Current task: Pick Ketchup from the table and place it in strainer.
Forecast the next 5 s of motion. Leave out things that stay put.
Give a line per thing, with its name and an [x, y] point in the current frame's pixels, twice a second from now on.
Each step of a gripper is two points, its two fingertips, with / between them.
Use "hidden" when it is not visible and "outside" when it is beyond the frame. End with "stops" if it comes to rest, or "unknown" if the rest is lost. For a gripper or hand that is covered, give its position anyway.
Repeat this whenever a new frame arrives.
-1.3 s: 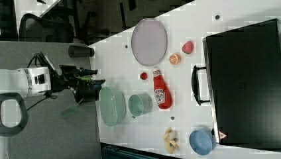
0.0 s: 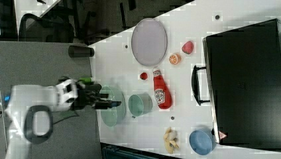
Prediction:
red ketchup bottle: [162, 90] [162, 90] [162, 90] [162, 88] [161, 87] [157, 87] [134, 89] [99, 91] [94, 99] [97, 108] [108, 108]
black robot gripper: [108, 96]/[121, 103] [127, 95]/[136, 99] [145, 94]/[151, 96] [155, 94]/[161, 96] [161, 95]/[167, 96] [157, 96]/[163, 97] [134, 98]/[140, 99] [97, 102]/[104, 103] [93, 110]/[99, 110] [96, 117]/[101, 117] [104, 115]/[109, 116]

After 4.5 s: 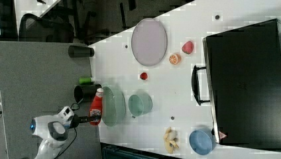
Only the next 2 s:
red ketchup bottle: [97, 108] [108, 108] [112, 108] stops
black robot gripper: [96, 117]/[101, 117] [104, 115]/[108, 116] [96, 106]/[102, 108] [92, 96]/[100, 101] [97, 91]/[106, 99]

